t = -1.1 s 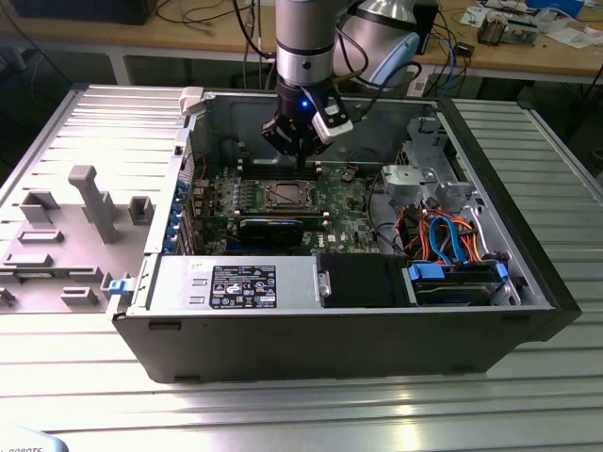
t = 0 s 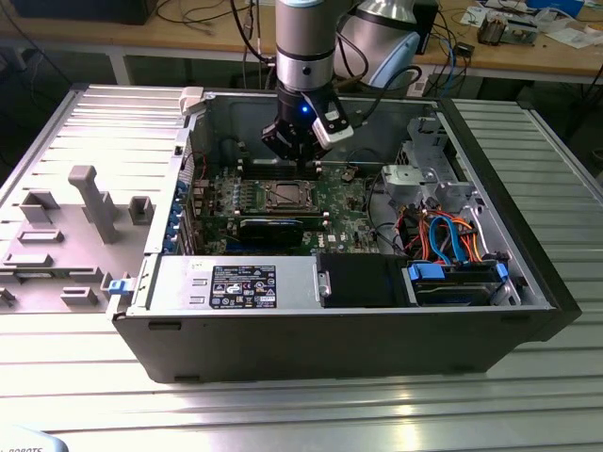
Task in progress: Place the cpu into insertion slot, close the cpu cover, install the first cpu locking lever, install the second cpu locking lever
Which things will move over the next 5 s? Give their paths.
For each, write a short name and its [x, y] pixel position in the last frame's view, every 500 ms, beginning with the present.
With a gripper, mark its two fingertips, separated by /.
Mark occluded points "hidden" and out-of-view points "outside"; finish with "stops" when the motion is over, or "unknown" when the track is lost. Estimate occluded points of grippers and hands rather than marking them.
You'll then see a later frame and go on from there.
gripper: [301, 175]/[300, 175] [301, 177]/[301, 177] [301, 175]/[301, 175] [301, 175]/[301, 175] [302, 180]/[301, 180] [302, 186]/[302, 186] [303, 191]/[302, 191] [303, 195]/[303, 195] [303, 192]/[302, 192] [297, 192]/[297, 192] [296, 195]/[295, 195]

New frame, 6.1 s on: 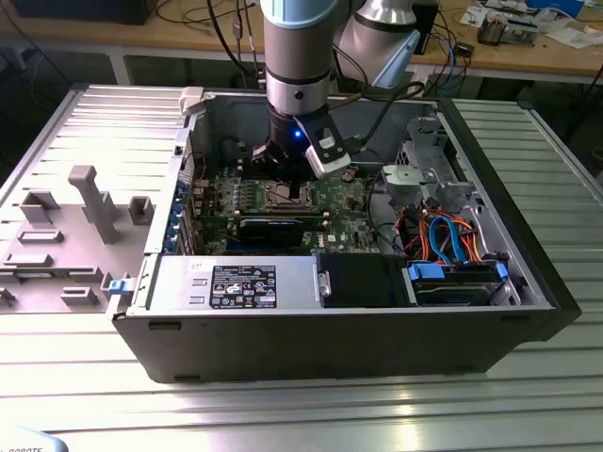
second metal CPU locking lever: [302, 201] [301, 201] [300, 201] [297, 202] [293, 204] [291, 206] stops
gripper: [295, 196]/[295, 196] [295, 196]/[295, 196] [292, 194]/[292, 194] [289, 197]/[288, 197] [275, 200]/[275, 200] [271, 203]/[271, 203] [271, 205]/[271, 205] [271, 205]/[271, 205] [271, 206]/[270, 206] stops

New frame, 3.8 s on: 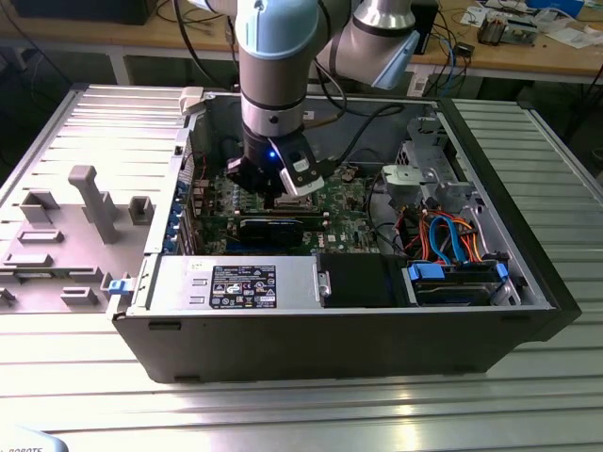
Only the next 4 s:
gripper: [271, 205]/[270, 205] [270, 207]/[270, 207] [269, 210]/[269, 210] [268, 210]/[268, 210] [266, 209]/[265, 209] [263, 207]/[262, 207] [263, 207]/[263, 207] [263, 204]/[263, 204] [263, 193]/[262, 193]

